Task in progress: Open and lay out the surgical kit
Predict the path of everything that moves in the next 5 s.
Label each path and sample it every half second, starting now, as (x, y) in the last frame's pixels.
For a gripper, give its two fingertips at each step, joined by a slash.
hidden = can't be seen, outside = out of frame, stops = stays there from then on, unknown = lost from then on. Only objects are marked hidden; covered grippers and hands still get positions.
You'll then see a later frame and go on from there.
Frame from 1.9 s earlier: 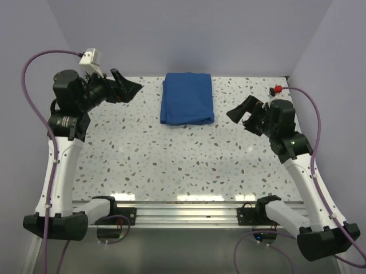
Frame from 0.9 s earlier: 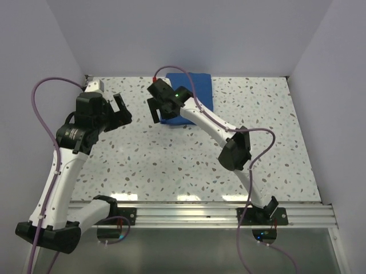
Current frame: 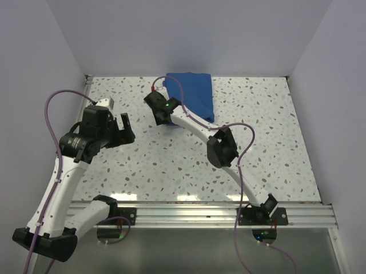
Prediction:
blue surgical drape: (188, 99) (188, 99) (193, 98) (210, 101) (214, 102) (214, 102) (214, 102) (214, 102) (214, 102) (212, 102) (196, 103)
robot's left gripper: (113, 140)/(134, 136) (116, 140)/(137, 137) (116, 135)/(138, 132) (143, 122)/(164, 122) (190, 118)/(208, 122) (189, 123)/(206, 126) (191, 115)/(203, 116) (193, 118)/(208, 121) (199, 120)/(203, 121) (198, 115)/(198, 115) (91, 104)/(111, 94)
robot's right gripper: (163, 121)/(174, 118) (171, 119)/(171, 119) (221, 86)/(221, 86) (242, 121)/(260, 124) (258, 107)/(280, 115) (262, 118)/(285, 125) (260, 119)/(283, 126) (257, 120)/(280, 126) (257, 122)/(280, 127) (255, 121)/(277, 125) (240, 102)/(260, 106)

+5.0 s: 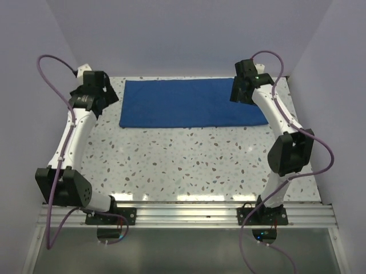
blue surgical drape: (193, 103) (193, 103) (193, 103) (193, 103) (193, 103) (193, 103) (192, 103) (200, 117) (201, 124) stops
steel tray with surgical instruments: hidden hidden hidden hidden hidden hidden (189, 99) (193, 105) stops
robot's left gripper: (91, 109)/(111, 99) (103, 117)/(122, 110) (114, 135)/(131, 129) (115, 142)/(133, 136) (118, 144)/(135, 140) (117, 142)/(135, 138) (112, 137)/(130, 131) (108, 132)/(126, 122) (113, 123)/(132, 113) (117, 129)/(133, 118) (129, 114)/(136, 110)
robot's right gripper: (239, 101)/(259, 105) (233, 84)/(251, 89) (257, 81)/(272, 89) (251, 87)/(262, 93) (258, 91)/(258, 91) (256, 81)/(256, 81) (233, 93)/(233, 93) (260, 141)/(278, 148) (257, 145)/(279, 154) (253, 139)/(274, 148) (248, 141)/(269, 148)

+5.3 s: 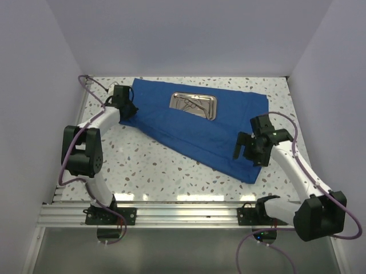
blue surgical drape: (201, 124) (201, 124) (201, 124) (200, 124) (199, 125) (196, 129) (194, 133) (193, 138) stops
robot's left gripper: (134, 112)/(134, 112) (133, 110)/(133, 110) (133, 109)/(133, 109) (133, 110)/(133, 110) (129, 108)/(129, 108) (126, 135)/(126, 135) (113, 172)/(132, 163) (117, 149)/(136, 140) (132, 114)/(149, 108) (115, 108)/(130, 101) (116, 101)/(128, 95)
robot's right gripper: (234, 158)/(253, 165) (237, 168)/(256, 174) (243, 168)/(260, 174) (250, 169)/(250, 170) (252, 153)/(252, 153) (268, 155)/(268, 155) (269, 142)/(289, 157) (264, 128)/(268, 131) (235, 118)/(244, 122) (258, 108)/(272, 117) (259, 110)/(272, 119)

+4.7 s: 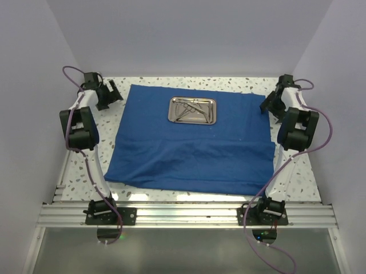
blue surgical drape: (193, 140) (193, 140) (193, 137) (190, 127) (189, 123) (189, 123) (189, 123) (189, 123) (189, 123) (189, 124) (187, 129)
steel tray with surgical instruments: (192, 110) (192, 110) (190, 107) (186, 99) (184, 95) (184, 95) (184, 95) (184, 95) (184, 95) (184, 95) (186, 98)
robot's left gripper: (109, 106)/(123, 99) (127, 101)/(137, 95) (154, 102)/(154, 102) (126, 90)/(126, 90) (117, 93)/(128, 84) (110, 110)/(126, 102) (111, 150)/(127, 140) (108, 151)/(125, 141) (109, 156)/(126, 146) (109, 156)/(126, 146) (105, 154)/(122, 144)
robot's right gripper: (263, 113)/(276, 123) (259, 107)/(266, 113) (248, 98)/(248, 98) (248, 88)/(248, 88) (255, 85)/(262, 96) (263, 96)/(274, 108) (259, 145)/(267, 154) (260, 149)/(267, 156) (263, 153)/(264, 155) (270, 158)/(270, 158) (259, 180)/(261, 183)

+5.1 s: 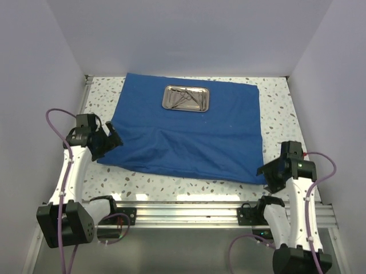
blue surgical drape: (186, 130) (186, 130) (186, 130) (182, 134) (177, 140) (177, 140) (177, 140) (177, 140) (177, 139) (177, 139) (179, 133)
steel tray with surgical instruments: (186, 99) (186, 99) (185, 99) (182, 101) (177, 106) (177, 106) (177, 106) (177, 106) (177, 105) (177, 105) (177, 101)
robot's left gripper: (105, 155)/(122, 144) (111, 168)/(125, 156) (116, 161)/(117, 160) (99, 160)/(99, 160) (99, 169)/(115, 153) (131, 127)/(144, 119) (126, 112)/(135, 107) (111, 115)/(126, 107) (103, 112)/(117, 104) (121, 105)/(128, 100) (130, 98)/(130, 98)
robot's right gripper: (258, 175)/(264, 187) (260, 153)/(272, 169) (256, 154)/(269, 170) (259, 155)/(273, 171) (242, 155)/(242, 156) (220, 133)/(220, 133) (228, 111)/(228, 111) (245, 105)/(259, 112) (250, 113)/(262, 119) (248, 112)/(250, 113) (239, 99)/(239, 99)

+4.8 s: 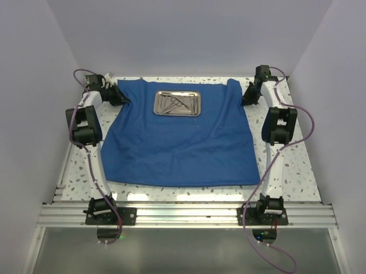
blue surgical drape: (178, 135) (179, 129) stops
steel tray with surgical instruments: (177, 103) (177, 98) stops
robot's left gripper: (130, 102)/(130, 102) (126, 96)/(126, 95) (109, 101)/(122, 92) (159, 135)/(167, 132) (172, 138)/(176, 137) (167, 154)/(170, 153) (164, 161)/(168, 160) (153, 149)/(170, 145) (146, 107)/(165, 105) (143, 95)/(158, 90) (162, 89)/(176, 90)
robot's right gripper: (242, 106)/(242, 106) (241, 97)/(241, 97) (243, 96)/(256, 106) (201, 120)/(201, 120) (192, 139)/(192, 139) (209, 162)/(209, 162) (235, 175)/(235, 175) (250, 169)/(250, 169) (215, 102)/(230, 112) (200, 88)/(216, 95) (213, 118)/(231, 121)

